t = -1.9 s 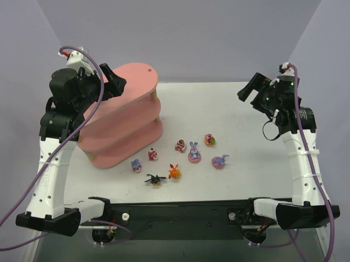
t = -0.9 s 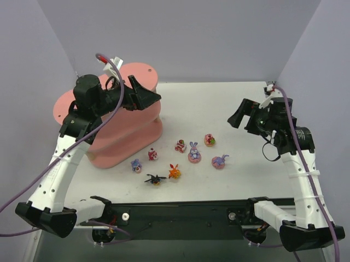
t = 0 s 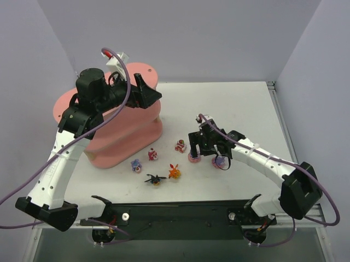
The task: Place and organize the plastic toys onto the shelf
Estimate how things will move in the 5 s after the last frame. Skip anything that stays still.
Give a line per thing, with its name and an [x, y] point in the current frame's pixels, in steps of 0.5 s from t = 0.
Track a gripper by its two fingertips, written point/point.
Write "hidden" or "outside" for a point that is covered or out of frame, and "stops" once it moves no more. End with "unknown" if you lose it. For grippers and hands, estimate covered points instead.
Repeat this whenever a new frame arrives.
tall purple bunny on pink base: [194, 153] [194, 153] [195, 147] [185, 92] [153, 81] [134, 80] [134, 77] stops
robot's left gripper: [145, 91]/[161, 94] [134, 91]/[153, 93] [125, 90]/[146, 90] [108, 91]/[130, 87] [93, 100]/[116, 94] [93, 106]/[116, 100] [92, 107]/[114, 100] [92, 106]/[114, 100] [94, 103]/[117, 99] [132, 138]/[150, 139] [133, 170]/[152, 169]
robot's right gripper: [192, 154]/[206, 151] [188, 155]/[199, 153] [191, 149]/[197, 148] [181, 93]/[188, 92] [146, 83]/[153, 79] [126, 82]/[133, 76] [126, 80]/[135, 73] [124, 79]/[139, 68] [151, 88]/[171, 78] [203, 113]/[223, 113] [201, 120]/[220, 120]

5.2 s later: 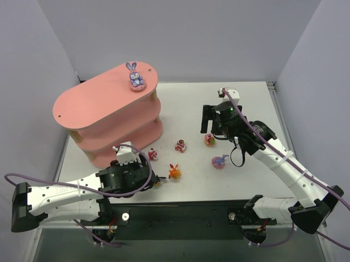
robot's left gripper: [129, 170]/[147, 165] [125, 170]/[139, 163] [129, 167]/[141, 161] [131, 165]/[142, 160] [130, 165]/[140, 160] [130, 162]/[139, 159] [132, 161]/[139, 158] [142, 144]/[150, 143] [137, 103]/[148, 105] [106, 98]/[118, 98] [99, 102]/[111, 100]
robot's right gripper: [202, 124]/[221, 124] [205, 124]/[224, 124] [208, 125]/[226, 125] [209, 126]/[228, 125] [209, 126]/[228, 125] [210, 126]/[228, 126] [210, 126]/[228, 126] [210, 126]/[228, 125] stops

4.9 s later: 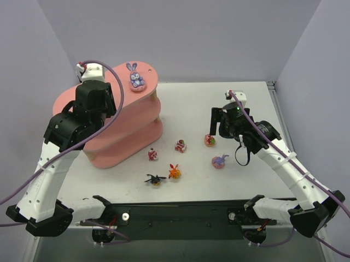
robot's left gripper: [99, 103]/[110, 102] [100, 97]/[110, 95] [104, 92]/[114, 91] [101, 92]/[112, 92] [98, 92]/[113, 92] [94, 92]/[114, 92] [79, 94]/[105, 93] [117, 90]/[137, 98] [198, 122]/[214, 139] [214, 145]/[228, 159] [218, 153]/[230, 165]
robot's right gripper: [212, 127]/[230, 127] [213, 127]/[230, 127] [213, 127]/[231, 127] [213, 128]/[230, 128] [213, 127]/[231, 128] [213, 127]/[231, 127] [221, 130]/[238, 133] [224, 137]/[240, 143] [233, 134]/[248, 142] [249, 128]/[263, 139] [254, 130]/[269, 142]

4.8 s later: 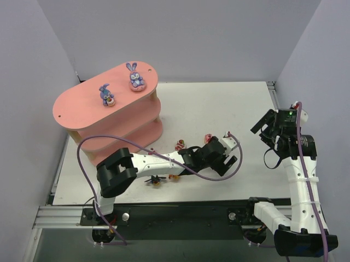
purple bunny lying on pink donut: hidden [219, 162] [219, 162] [217, 159] [212, 151] [179, 125] [129, 108] [86, 107] hidden [89, 109] hidden
robot's left gripper: [218, 153]/[230, 166] [218, 148]/[227, 156] [219, 149]/[227, 157] [221, 153]/[223, 155] [217, 147]/[217, 147] [184, 113]/[185, 113] [119, 103]/[120, 104] [83, 106]/[84, 106] [101, 103]/[102, 103] [96, 104]/[97, 105] [97, 98]/[98, 98]
robot's right gripper: [254, 130]/[269, 142] [254, 131]/[269, 143] [255, 131]/[270, 143] [256, 131]/[270, 143] [256, 131]/[271, 143] [254, 130]/[269, 141] [252, 129]/[267, 140] [251, 125]/[265, 136] [248, 125]/[263, 135] stops

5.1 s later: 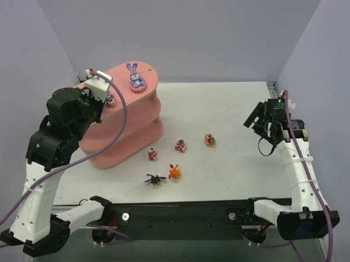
purple bunny lying on pink donut: hidden [91, 103] [86, 103] [83, 108] stops
robot's left gripper: [97, 99]/[98, 100] [91, 97]/[92, 98] [84, 96]/[85, 96] [81, 103]/[82, 103] [79, 102]/[81, 103] [69, 102]/[84, 107] [47, 90]/[76, 97] [88, 76]/[106, 90] [162, 80]/[174, 97] [180, 107]/[197, 123] [138, 90]/[161, 98]
robot's right gripper: [247, 125]/[262, 134] [246, 124]/[261, 133] [243, 118]/[258, 126] [237, 117]/[252, 124] [234, 115]/[249, 122] [234, 115]/[249, 122] [234, 116]/[249, 122] [234, 116]/[249, 122] [233, 119]/[248, 126] [213, 136]/[227, 136] [178, 175]/[189, 164]

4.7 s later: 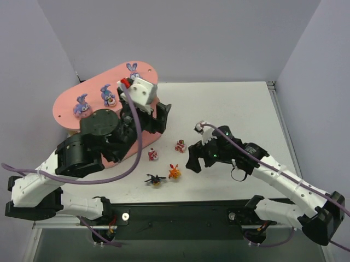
orange fox figurine: [174, 172] [174, 172] [174, 172] [173, 160] [170, 135] [161, 113] [149, 106] [146, 110] [143, 113] stops
robot's left gripper: [149, 95]/[170, 105] [139, 92]/[161, 100] [127, 93]/[150, 100] [122, 94]/[146, 102] [107, 94]/[130, 100] [101, 93]/[125, 96] [91, 91]/[116, 94] [86, 91]/[112, 93] [81, 92]/[107, 93] stops
robot's right gripper: [187, 166]/[198, 157] [172, 177]/[182, 167] [170, 181]/[180, 171] [170, 174]/[174, 170] [168, 154]/[174, 150] [151, 114]/[157, 110] [145, 109]/[151, 106] [141, 110]/[146, 108] [139, 116]/[145, 113] stops

